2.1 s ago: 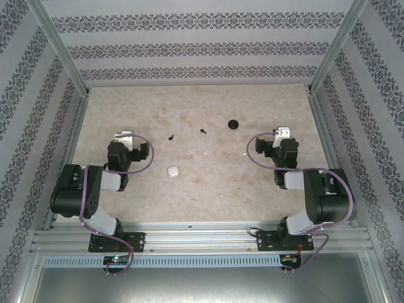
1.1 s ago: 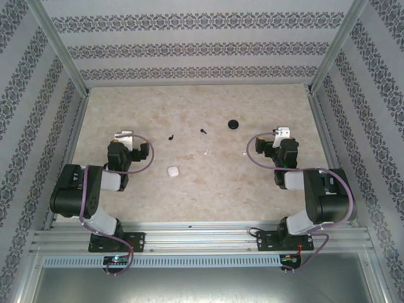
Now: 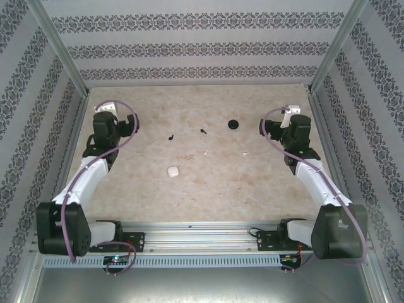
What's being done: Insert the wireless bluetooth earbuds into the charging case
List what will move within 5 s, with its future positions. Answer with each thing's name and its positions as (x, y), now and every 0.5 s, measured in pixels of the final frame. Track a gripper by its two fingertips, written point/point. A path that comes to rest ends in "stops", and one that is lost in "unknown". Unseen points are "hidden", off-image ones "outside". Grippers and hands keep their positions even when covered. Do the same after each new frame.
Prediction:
white charging case: (173, 171) (173, 171) hidden hidden hidden hidden hidden (200, 163) (200, 161) stops
robot's left gripper: (108, 121)/(131, 116) (134, 153)/(151, 147) (161, 175)/(178, 172) (165, 175)/(180, 173) (169, 173)/(179, 172) (176, 167)/(183, 168) (190, 164)/(195, 168) (199, 162)/(203, 167) (200, 163)/(204, 168) (195, 159)/(202, 171) (194, 152)/(196, 163)
robot's right gripper: (265, 120)/(288, 122) (249, 151)/(270, 155) (223, 171)/(243, 173) (222, 171)/(243, 174) (223, 171)/(244, 175) (227, 164)/(242, 171) (208, 152)/(220, 159) (200, 158)/(210, 164) (200, 163)/(203, 164) (199, 160)/(201, 161) (202, 156)/(204, 155)

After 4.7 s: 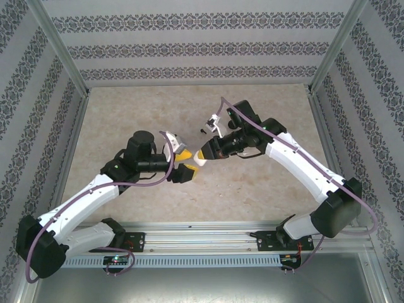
white charging case: (200, 158) (200, 158) (200, 158) (200, 157) (198, 156) (196, 155) (189, 155) (183, 156) (181, 157) (179, 161) (178, 161)
robot's left gripper: (192, 156)/(198, 169) (198, 154)/(199, 162) (200, 158)/(200, 161) (199, 158)/(199, 160) (198, 156)/(198, 157) (196, 157)/(196, 158) (185, 158)/(186, 159) (181, 159)/(182, 160) (179, 162)/(180, 162) (178, 163)/(179, 164) (176, 164)/(177, 165)
robot's right gripper: (200, 157)/(202, 157) (202, 157)/(204, 156) (200, 157)/(201, 156) (200, 155)/(201, 154) (202, 147)/(204, 147) (203, 141)/(209, 142) (212, 144)/(221, 146) (207, 150)/(218, 154) (200, 145)/(211, 147) (194, 150)/(206, 151) (183, 159)/(194, 156)

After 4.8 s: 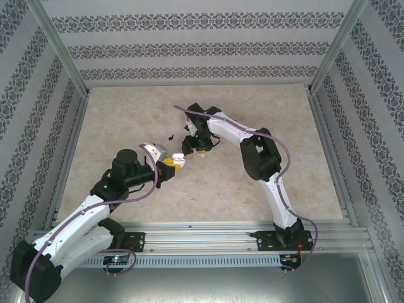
white charging case: (179, 161) (178, 162) (177, 163) (177, 164) (177, 165) (178, 166) (179, 167) (181, 168) stops
robot's left gripper: (177, 164)/(178, 164) (176, 165)/(177, 166) (176, 166)/(176, 167) (175, 167)/(176, 168) (175, 168)/(176, 169) (176, 170)/(176, 170) (177, 170)/(178, 171) (179, 171)/(180, 172) stops
robot's right gripper: (187, 154)/(199, 153) (181, 163)/(192, 160) (182, 149)/(194, 146) (185, 153)/(195, 150) (187, 160)/(197, 157) (194, 168)/(204, 165) (191, 155)/(201, 152) (195, 158)/(204, 155) (199, 158)/(207, 155) (199, 159)/(205, 156) (200, 158)/(204, 157)

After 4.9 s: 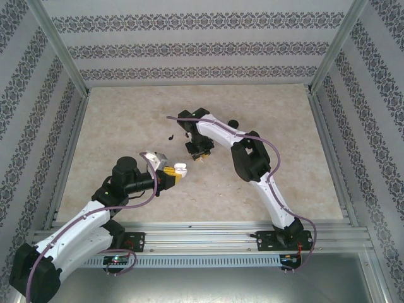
white charging case: (181, 170) (182, 167) (187, 152) (189, 137) stops
white earbud: (201, 159) (204, 154) (202, 140) hidden hidden hidden hidden hidden hidden hidden hidden
robot's left gripper: (179, 173)/(179, 174) (180, 171)/(180, 172) (185, 157)/(186, 158) (188, 141)/(188, 142) (190, 137)/(190, 138) stops
robot's right gripper: (199, 158)/(204, 157) (203, 153)/(207, 152) (200, 135)/(204, 135) (203, 122)/(206, 123) (196, 121)/(199, 121) (193, 124)/(196, 125) (192, 127)/(195, 128) (192, 128)/(195, 129) (191, 130)/(196, 131) (190, 128)/(201, 130) (193, 129)/(204, 133)

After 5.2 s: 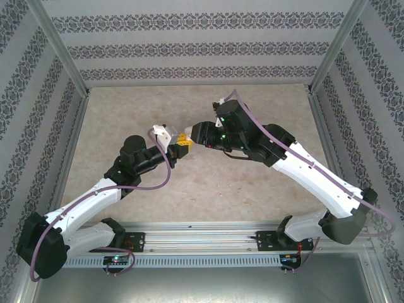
white charging case: (191, 135) (190, 136) (191, 138) (191, 140) (191, 141) (192, 141) (194, 142) (195, 144) (196, 146) stops
robot's left gripper: (190, 139)/(191, 140) (190, 140)/(191, 141) (191, 142)/(191, 142) (191, 143)/(191, 144) (191, 143)/(191, 144) (190, 144)/(190, 145) (191, 146)/(192, 147) (193, 148)/(194, 149) stops
robot's right gripper: (193, 133)/(203, 136) (193, 138)/(202, 141) (190, 135)/(198, 137) (187, 136)/(195, 138) (187, 136)/(195, 138) (210, 126)/(219, 128) (242, 143)/(251, 146) (241, 152)/(250, 152) (241, 152)/(250, 148) (236, 153)/(245, 148) (237, 156)/(246, 153)

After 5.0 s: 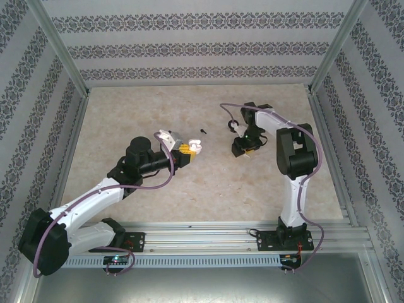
white charging case: (195, 147) (195, 148) (194, 150) (194, 150) (193, 150) (193, 151) (197, 146) (208, 144) (210, 140) stops
white earbud: (193, 146) (193, 147) (192, 148) (192, 149) (192, 150) (192, 150) (195, 145) (206, 143) (208, 139) stops
robot's left gripper: (193, 151)/(194, 151) (193, 152)/(193, 152) (192, 153)/(192, 154) (192, 154)/(192, 155) (191, 154)/(192, 155) (191, 155)/(192, 156) (195, 150)/(195, 150) (206, 148)/(206, 149) (208, 144)/(209, 144) stops
robot's right gripper: (237, 156)/(246, 154) (236, 161)/(245, 161) (238, 157)/(248, 159) (240, 155)/(248, 156) (240, 157)/(247, 158) (242, 159)/(246, 159) (242, 151)/(245, 151) (232, 136)/(235, 136) (222, 131)/(226, 131) (213, 134)/(216, 133) (212, 134)/(215, 134)

